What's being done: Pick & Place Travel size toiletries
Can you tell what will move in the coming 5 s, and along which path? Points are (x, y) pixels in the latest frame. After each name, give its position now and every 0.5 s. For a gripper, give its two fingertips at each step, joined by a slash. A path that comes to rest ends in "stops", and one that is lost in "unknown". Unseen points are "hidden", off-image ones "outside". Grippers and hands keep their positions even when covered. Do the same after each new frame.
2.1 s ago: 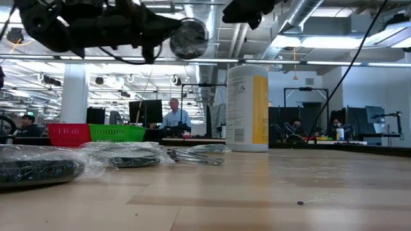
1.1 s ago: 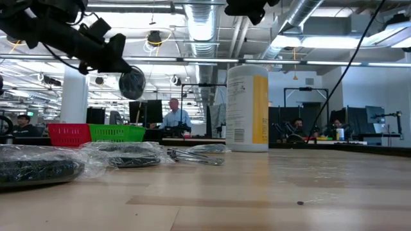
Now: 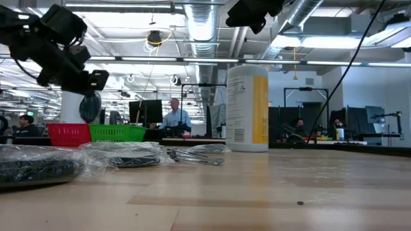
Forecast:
round black compact mirror in plastic wrap: (90, 107) (82, 119) (79, 122) (80, 124) (81, 125) (78, 125) (79, 124) hidden hidden hidden hidden
robot's left gripper: (92, 94)/(92, 94) (83, 107)/(84, 107) (78, 109)/(79, 109) (80, 113)/(81, 113) (80, 114)/(83, 114) (79, 109)/(90, 110) (82, 104)/(95, 105) (88, 98)/(101, 97) (104, 97)/(115, 94) (133, 89)/(139, 83) (141, 91)/(140, 84)
robot's right gripper: (229, 15)/(226, 22) (229, 16)/(226, 22) (228, 15)/(226, 21) (228, 15)/(226, 21) (228, 15)/(226, 21) (228, 15)/(226, 21) (228, 15)/(226, 21) (219, 35)/(217, 41) (214, 51)/(213, 56) (210, 75)/(209, 78) (206, 85)/(206, 88)

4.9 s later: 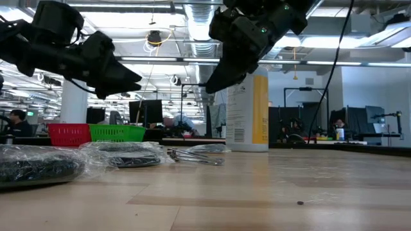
flat grey toiletry in clear wrapper: (103, 147) (103, 147) (103, 147) (103, 147) (103, 147) (103, 148) (105, 148) (105, 147) (109, 128) (118, 84) (124, 44)
robot's left gripper: (141, 88)/(142, 81) (128, 107)/(122, 100) (116, 128)/(109, 122) (107, 143)/(99, 138) (111, 143)/(104, 140) (111, 161)/(104, 161) (108, 166)/(103, 168) (107, 166)/(105, 166) (117, 134)/(116, 134) (130, 88)/(128, 86) (133, 47)/(131, 44)

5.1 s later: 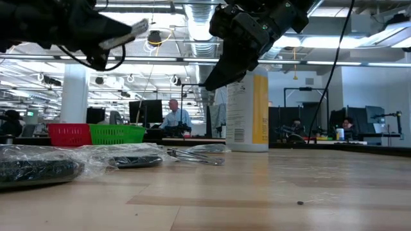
flat grey toiletry in clear wrapper: (125, 36) (130, 23) (134, 15) (137, 13) (145, 8) (150, 8) (156, 8) (161, 8) (202, 4) (282, 11) (350, 21)
robot's left gripper: (134, 38)/(133, 34) (136, 13)/(135, 9) (141, 15)/(140, 11) (141, 12)/(140, 8) (154, 6)/(153, 2) (168, 5)/(167, 2) (169, 7)/(168, 3) stops
robot's right gripper: (206, 84)/(206, 88) (199, 76)/(199, 80) (181, 35)/(181, 41) outside/(167, 7) outside outside outside outside outside outside (352, 4)/(347, 11)

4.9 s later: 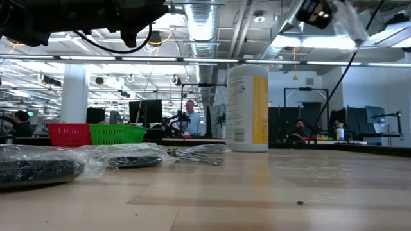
robot's left gripper: (169, 8)/(168, 1) (169, 8)/(168, 1) (169, 8)/(168, 1) (169, 8)/(168, 1) (169, 9)/(168, 1) (169, 9)/(168, 1) (169, 12)/(168, 4) (178, 42)/(176, 37) (181, 99)/(179, 96) (161, 137)/(158, 137) (149, 151)/(143, 152)
robot's right gripper: (337, 5)/(332, 12) outside outside outside outside outside outside outside outside outside/(401, 58) outside/(389, 59)

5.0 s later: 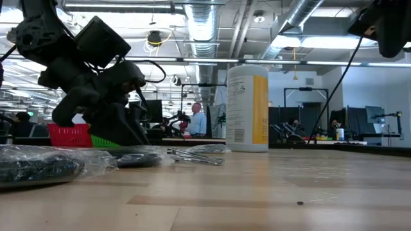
slim toiletry in clear plastic bag: (137, 150) (146, 143) (155, 135) (164, 120) (174, 91) (184, 63) (192, 44) (198, 33) (199, 24) (200, 17) (201, 14)
robot's left gripper: (149, 151)/(143, 152) (139, 161)/(134, 163) (143, 157)/(142, 157) (171, 121)/(171, 121) (186, 85)/(186, 85) (191, 58)/(191, 57) (199, 40)/(198, 39) (203, 30)/(202, 29) (202, 23)/(202, 22) (205, 11)/(205, 10) (205, 12)/(205, 11)
robot's right gripper: outside/(389, 59) (410, 47)/(388, 59) (388, 49)/(371, 58) (327, 33)/(316, 42) (281, 27)/(275, 35) (244, 26)/(241, 32) (213, 16)/(213, 21) (209, 7)/(208, 13) (207, 3)/(207, 9) outside/(205, 3) outside

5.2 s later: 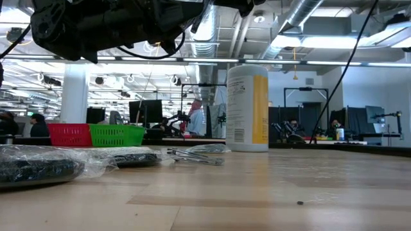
slim toiletry in clear plastic bag: (201, 13) (202, 15) (212, 21) (255, 48) (316, 81) (380, 69) hidden hidden hidden hidden hidden
robot's left gripper: (205, 12)/(205, 11) (206, 14)/(205, 10) (207, 21)/(205, 12) stops
robot's right gripper: outside outside outside/(214, 2) (251, 33)/(250, 36) (308, 62)/(306, 64) (369, 53)/(365, 57) outside outside outside outside outside

